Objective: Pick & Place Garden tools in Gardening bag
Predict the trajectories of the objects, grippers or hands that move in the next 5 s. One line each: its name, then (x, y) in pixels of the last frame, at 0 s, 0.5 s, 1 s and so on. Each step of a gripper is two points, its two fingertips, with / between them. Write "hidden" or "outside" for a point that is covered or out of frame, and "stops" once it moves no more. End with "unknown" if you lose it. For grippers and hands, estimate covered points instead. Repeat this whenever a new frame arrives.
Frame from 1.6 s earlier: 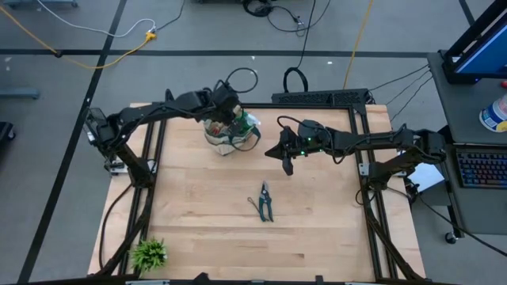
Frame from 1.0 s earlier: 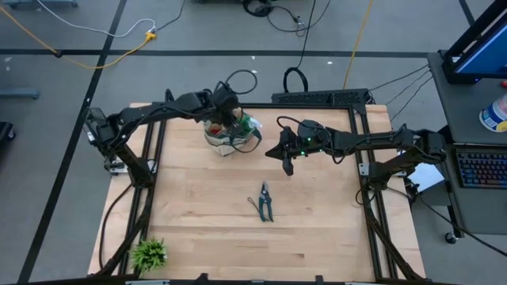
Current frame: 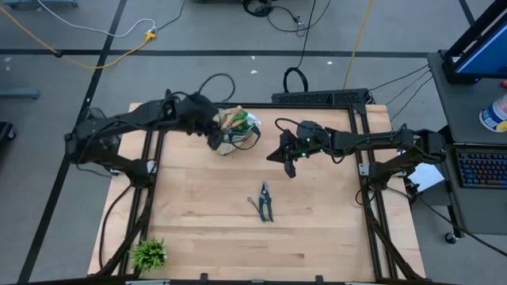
green pruning shears: (265, 203) (265, 203) (265, 203) (265, 203) (265, 203) (265, 203) (265, 203) (265, 203) (264, 201) (263, 200) (257, 190)
robot's left gripper: (219, 123)/(225, 131) (212, 146)/(218, 152) (213, 162)/(218, 168) (212, 164)/(217, 171) (211, 164)/(217, 171) (212, 165)/(217, 171) (212, 166)/(217, 173) (212, 166)/(217, 173) (212, 166)/(217, 172) (213, 166)/(218, 173) (216, 162)/(221, 170)
robot's right gripper: (267, 158)/(267, 158) (271, 184)/(271, 184) (276, 199)/(276, 199) (274, 196)/(274, 196) (270, 204)/(270, 204) (272, 209)/(268, 208) (273, 213)/(267, 211) (271, 211)/(265, 209) (269, 209)/(268, 208) (265, 200)/(264, 199) (257, 192)/(256, 191)

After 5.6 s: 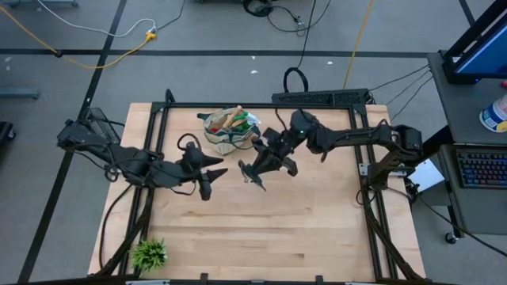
green pruning shears: (251, 174) (252, 174) (252, 173) (252, 173) (245, 166) (239, 159) (232, 146) (226, 132) (220, 121) stops
robot's left gripper: (224, 160)/(228, 169) (241, 160)/(243, 170) (247, 158)/(249, 167) (253, 160)/(254, 167) (251, 160)/(252, 162) (241, 155)/(242, 158) (228, 135)/(230, 137) (220, 111)/(222, 113) (219, 105)/(221, 106) (220, 104)/(222, 106) (222, 116)/(223, 117)
robot's right gripper: (252, 173)/(251, 172) (253, 171)/(252, 170) (253, 170)/(252, 169) (253, 169)/(251, 168) (252, 164)/(249, 162) (258, 165)/(252, 161) (265, 167)/(264, 166) (271, 174)/(271, 174) (274, 173)/(274, 173) (283, 164)/(283, 164) (287, 166)/(287, 166)

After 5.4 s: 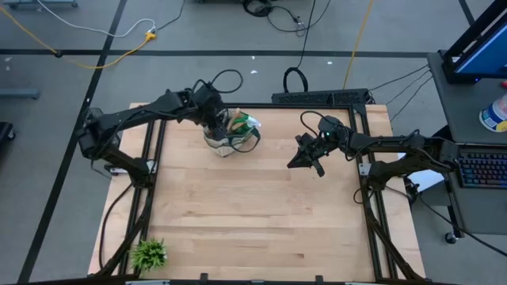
robot's left gripper: (220, 121)/(222, 123) (220, 120)/(223, 123) (218, 115)/(223, 122) (208, 122)/(214, 129) (203, 136)/(208, 144) (212, 156)/(216, 164) (196, 153)/(198, 161) (198, 160)/(200, 167) stops
robot's right gripper: (287, 166)/(287, 166) (287, 166)/(287, 166) (287, 166)/(287, 166) (292, 153)/(292, 153) (303, 149)/(303, 149) (309, 149)/(309, 149) (316, 152)/(316, 152) (318, 160)/(318, 160) (318, 151)/(318, 151) (319, 146)/(319, 146) (319, 147)/(319, 147)

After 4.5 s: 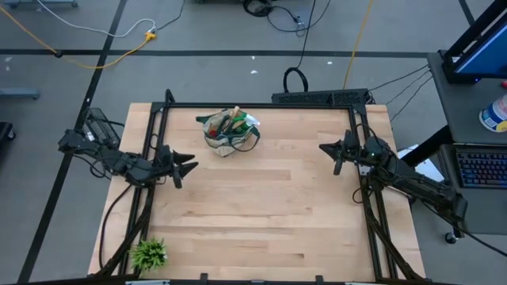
robot's left gripper: (195, 156)/(199, 163) (197, 159)/(199, 166) (196, 162)/(196, 172) (200, 168)/(199, 179) stops

